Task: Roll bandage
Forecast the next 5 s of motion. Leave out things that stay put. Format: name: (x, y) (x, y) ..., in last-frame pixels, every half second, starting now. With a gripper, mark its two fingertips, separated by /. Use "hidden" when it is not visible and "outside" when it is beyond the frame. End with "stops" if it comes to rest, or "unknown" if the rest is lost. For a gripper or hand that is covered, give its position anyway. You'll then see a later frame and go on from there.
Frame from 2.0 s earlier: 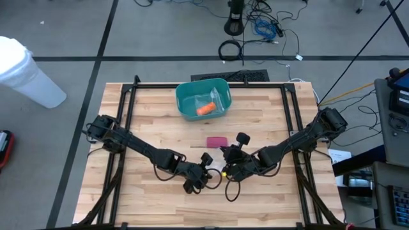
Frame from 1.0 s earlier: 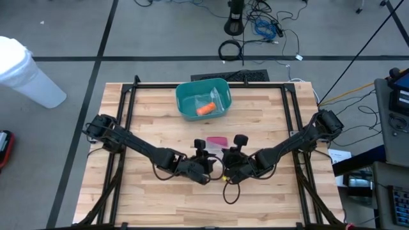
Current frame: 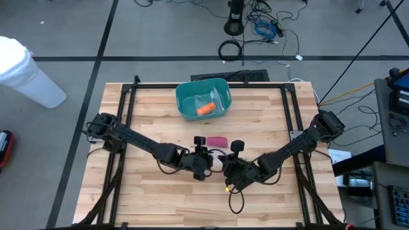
clear zip bag: (215, 160) (215, 157) (216, 151) (202, 138) (196, 132) (198, 137) (200, 137) (200, 137) (201, 139) (201, 142) (204, 134)
robot's left gripper: (213, 152)/(213, 158) (212, 154)/(212, 154) (208, 145)/(208, 145) (189, 132)/(189, 132) (185, 137)/(185, 137) (196, 147)/(196, 147) (195, 145)/(195, 145) (195, 145)/(195, 145) (196, 140)/(196, 140) stops
robot's right gripper: (219, 156)/(219, 156) (220, 154)/(220, 154) (221, 161)/(222, 155) (216, 157)/(217, 152) (214, 156)/(214, 151) (209, 154)/(207, 150) (208, 153)/(208, 150) (208, 147)/(208, 143) (211, 150)/(211, 149) (211, 153)/(211, 151) (226, 155)/(228, 145)

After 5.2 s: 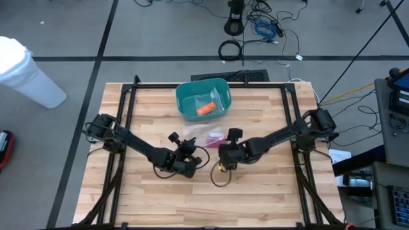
pink bandage roll: (217, 142) (216, 141) (218, 150) (216, 155) (214, 156) (216, 154) (215, 152) (214, 153) (214, 154) (215, 155) (219, 154)
clear zip bag: (204, 134) (199, 130) (199, 129) (203, 131) (207, 134) (208, 136) (207, 139) (207, 142) (207, 145) (208, 147) (215, 149)
robot's left gripper: (196, 137)/(196, 137) (192, 134)/(192, 134) (192, 134)/(192, 134) (199, 142)/(199, 142) (203, 144)/(203, 144) (207, 148)/(207, 148) (206, 153)/(206, 153) (210, 155)/(210, 155) (208, 156)/(208, 156) (214, 161)/(214, 161) (222, 158)/(222, 158)
robot's right gripper: (225, 153)/(226, 141) (219, 150)/(220, 140) (224, 152)/(224, 149) (218, 163)/(220, 160) (214, 159)/(216, 157) (215, 157)/(216, 156) (215, 156)/(217, 154) (215, 156)/(217, 154) (214, 160)/(217, 157) (220, 157)/(223, 152) (233, 160)/(234, 152)

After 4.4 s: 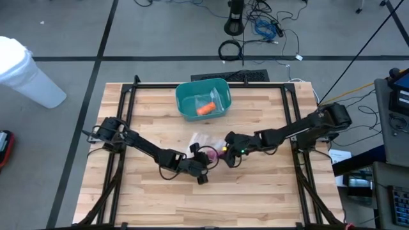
pink bandage roll: (214, 155) (219, 155) (223, 154) (226, 154) (226, 155) (226, 157) (224, 155) (222, 164) (224, 176) (220, 178) (218, 177)
clear zip bag: (207, 147) (213, 149) (220, 151) (224, 153) (226, 156) (228, 159) (226, 155) (221, 164) (223, 174) (220, 176) (219, 174)
robot's left gripper: (212, 161)/(212, 161) (222, 159)/(222, 159) (220, 159)/(220, 159) (217, 159)/(217, 159) (216, 161)/(216, 161) (209, 157)/(208, 165) (208, 151)/(206, 162) (208, 147)/(207, 159) (214, 160)/(208, 172) (219, 168)/(213, 174) (222, 166)/(217, 168)
robot's right gripper: (218, 157)/(221, 152) (230, 159)/(232, 151) (244, 157)/(245, 148) (237, 159)/(239, 149) (234, 159)/(234, 158) (238, 156)/(238, 156) (233, 150)/(233, 150) (233, 154)/(233, 154) (234, 160)/(233, 160) (231, 161)/(231, 161) (230, 159)/(230, 159)

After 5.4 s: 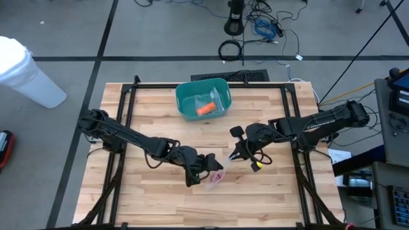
pink bandage roll: (217, 177) (219, 175) (219, 172) (220, 161) (222, 150) (222, 148) (224, 150) (228, 157) (235, 160) (240, 158) (241, 161)
clear zip bag: (219, 173) (219, 171) (220, 163) (218, 150) (217, 140) (217, 138) (218, 142) (220, 152) (221, 157) (224, 157) (226, 159)
robot's left gripper: (223, 167)/(218, 168) (223, 169)/(219, 169) (220, 164)/(220, 164) (218, 148)/(218, 148) (216, 135)/(216, 135) (216, 132)/(216, 132) (217, 134)/(217, 135) (207, 136)/(209, 143) (196, 142)/(198, 150) (197, 145)/(199, 153) (204, 146)/(205, 154)
robot's right gripper: (230, 159)/(230, 158) (230, 159)/(230, 159) (230, 153)/(229, 147) (240, 135)/(243, 128) (228, 160)/(230, 154) (223, 155)/(226, 149) (220, 145)/(223, 141) (230, 147)/(230, 147) (240, 152)/(240, 152) (243, 152)/(243, 152) (243, 154)/(243, 154)

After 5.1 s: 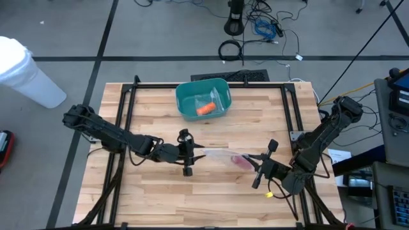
pink bandage roll: (242, 162) (240, 164) (220, 167) (223, 166) (226, 165) (227, 165) (226, 164) (224, 164) stops
clear zip bag: (227, 159) (228, 160) (219, 167) (220, 165) stops
robot's left gripper: (205, 147)/(206, 155) (205, 151)/(205, 152) (199, 156)/(199, 156) stops
robot's right gripper: (243, 154)/(243, 154) (242, 155)/(242, 155) (243, 165)/(244, 160) (222, 166)/(222, 155) (203, 163)/(202, 155) (202, 157)/(202, 154) (203, 154)/(203, 154) (207, 153)/(207, 153) (210, 155)/(210, 154) (203, 161)/(202, 152) (200, 158)/(200, 155)

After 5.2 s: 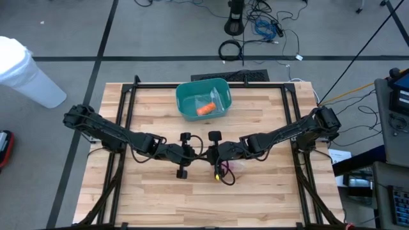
pink bandage roll: (222, 165) (218, 165) (210, 164) (206, 163) (207, 161) (209, 159) (213, 133) (211, 112) (207, 104) stops
clear zip bag: (224, 165) (221, 163) (217, 163) (215, 162) (215, 160) (215, 158) (213, 131) (210, 107) (209, 97) (207, 98) (206, 100)
robot's left gripper: (201, 157)/(201, 157) (200, 156)/(200, 156) (195, 156)/(195, 156) (195, 155)/(195, 155) (194, 153)/(194, 153) (193, 151)/(193, 151) (194, 137)/(194, 137) (195, 103)/(195, 103) (190, 86)/(190, 86) (192, 92)/(192, 92) (191, 94)/(191, 94)
robot's right gripper: (200, 157)/(200, 156) (204, 157)/(204, 156) (211, 156)/(211, 156) (218, 156)/(218, 156) (229, 154)/(229, 154) (236, 151)/(236, 150) (231, 133)/(231, 133) (226, 100)/(226, 100) (220, 86)/(220, 86) (221, 90)/(221, 90) (223, 93)/(223, 93)

